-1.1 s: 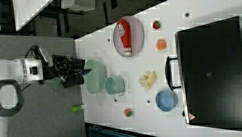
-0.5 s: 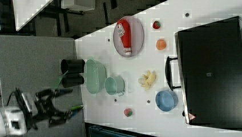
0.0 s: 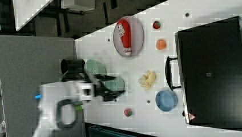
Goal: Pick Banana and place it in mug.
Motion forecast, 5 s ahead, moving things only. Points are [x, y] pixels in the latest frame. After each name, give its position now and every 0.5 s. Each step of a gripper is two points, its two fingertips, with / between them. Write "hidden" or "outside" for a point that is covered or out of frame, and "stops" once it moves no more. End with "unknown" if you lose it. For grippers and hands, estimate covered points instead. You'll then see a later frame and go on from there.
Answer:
yellow peeled banana: [148, 80] [148, 80] [148, 80] [148, 77] [146, 73] [125, 77] [101, 84] [76, 90] [94, 86] [106, 86] [114, 86]
black robot gripper: [116, 78]/[125, 91] [127, 79]/[136, 90] [139, 80]/[147, 89] [145, 79]/[152, 86] [144, 75]/[149, 80] [123, 80]/[128, 85] [99, 87]/[105, 91] [75, 94]/[81, 98] [92, 89]/[97, 93] [99, 86]/[104, 94] [100, 85]/[105, 97]

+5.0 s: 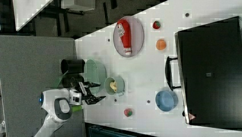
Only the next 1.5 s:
black robot gripper: [101, 85]/[106, 97] [92, 83]/[99, 98] [84, 81]/[92, 100] [76, 79]/[86, 101]

